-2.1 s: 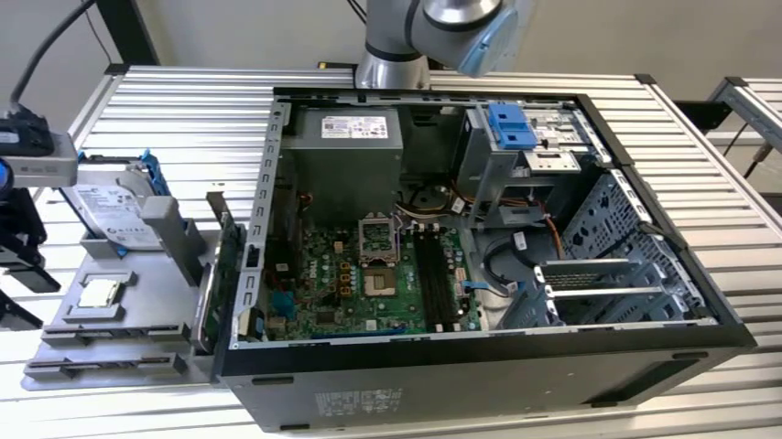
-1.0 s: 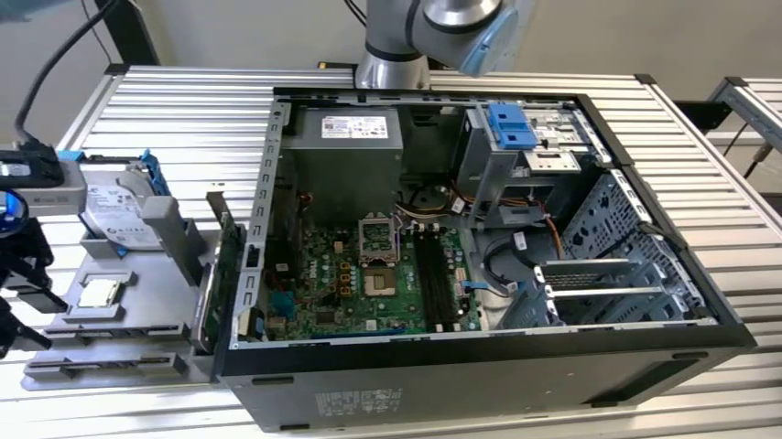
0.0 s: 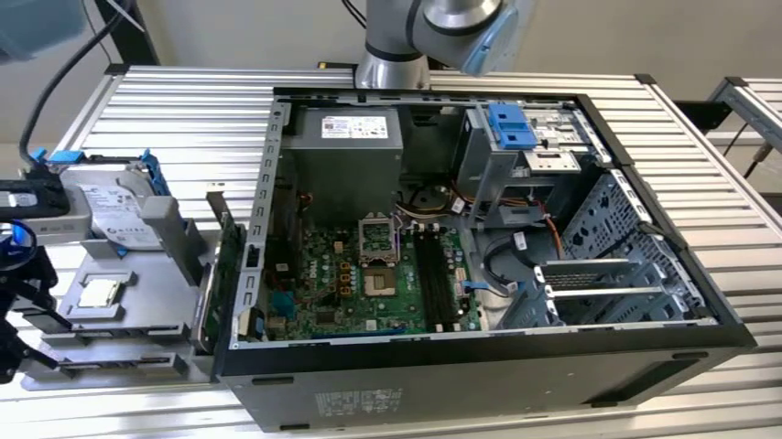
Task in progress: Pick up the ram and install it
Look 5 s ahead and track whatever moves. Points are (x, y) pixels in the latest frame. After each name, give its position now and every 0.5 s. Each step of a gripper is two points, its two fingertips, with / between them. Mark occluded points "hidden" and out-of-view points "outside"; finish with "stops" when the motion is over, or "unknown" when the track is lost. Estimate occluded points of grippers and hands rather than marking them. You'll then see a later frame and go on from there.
gripper: (63, 309)/(26, 403) (67, 315)/(32, 409) (73, 320)/(41, 412) (78, 323)/(48, 413) (82, 327)/(55, 415) (87, 330)/(62, 417) (92, 333)/(68, 418) (98, 330)/(76, 413) stops

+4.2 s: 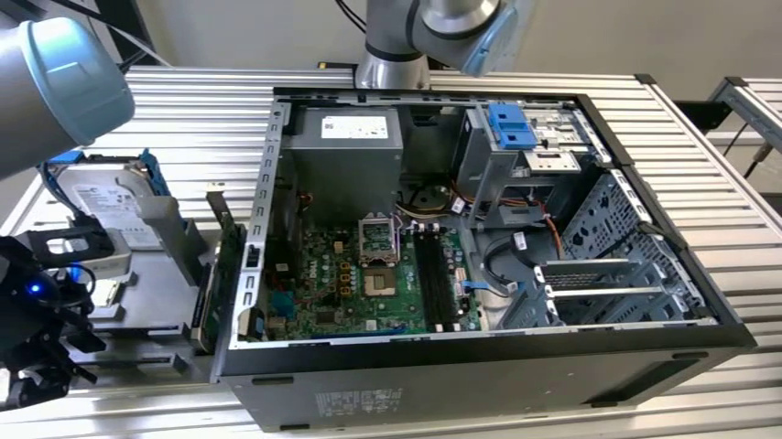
RAM stick: (100, 366) (100, 366) (100, 366) (100, 366) (100, 366) (100, 365) (99, 362) (95, 357) (84, 347) (75, 338) (68, 333)
gripper: (98, 330)/(76, 412) (97, 329)/(75, 412) (97, 329)/(73, 412) (97, 329)/(71, 413) (92, 372)/(92, 372) (92, 373)/(92, 373) (92, 373)/(92, 373) (82, 367)/(82, 367) (69, 359)/(69, 359) (54, 351)/(54, 351) (45, 345)/(45, 345)

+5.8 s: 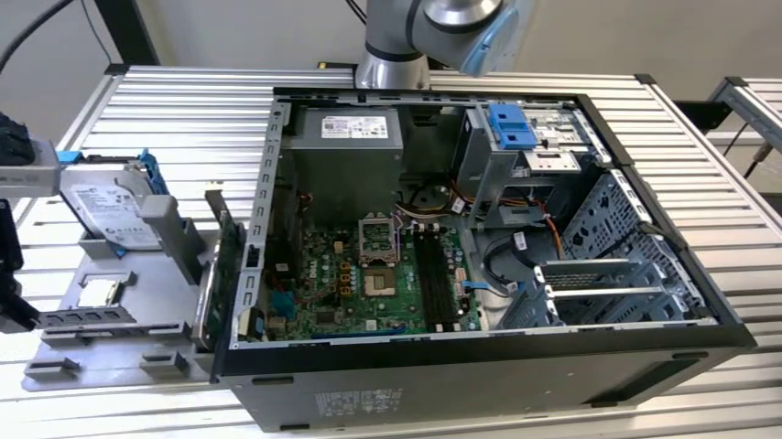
RAM stick: (53, 318) (40, 306) (29, 296) (23, 289) (16, 281) (11, 276) (4, 254) (2, 247) (7, 244) (32, 243) (58, 242)
gripper: (21, 331)/(21, 331) (2, 319)/(2, 319) outside outside outside outside outside outside outside outside (4, 258)/(4, 258)

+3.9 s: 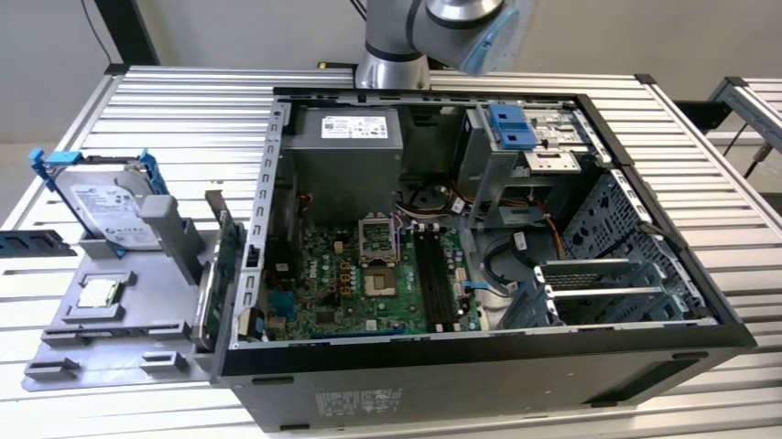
RAM stick: (2, 244) (27, 243) (53, 242) (78, 241) (103, 240) (132, 240) (161, 239) (190, 238) (226, 236) (266, 234) (303, 232)
gripper: outside outside outside (35, 256)/(35, 256) (73, 254)/(73, 254) (109, 252)/(109, 252) (146, 251)/(146, 251) (182, 249)/(182, 249) (215, 247)/(215, 247) (248, 245)/(248, 245) (282, 243)/(282, 243)

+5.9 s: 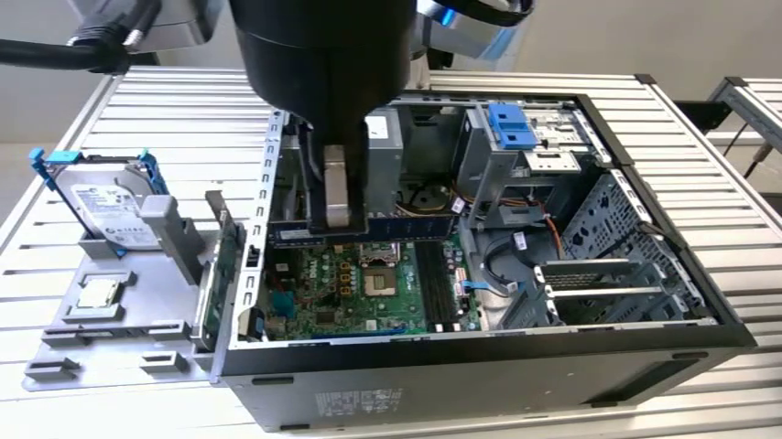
RAM stick: (360, 230) (391, 228) (423, 227) (452, 226) (479, 226) (484, 225) (487, 221) (483, 205) (479, 188) (475, 171) (470, 154)
gripper: (340, 240)/(340, 240) (371, 239)/(371, 239) (402, 237)/(402, 237) (432, 235)/(432, 235) (457, 234)/(457, 234) (466, 233)/(466, 233) (465, 229)/(465, 229) (461, 208)/(461, 208) (456, 188)/(456, 188) (452, 169)/(452, 169) (448, 153)/(448, 153)

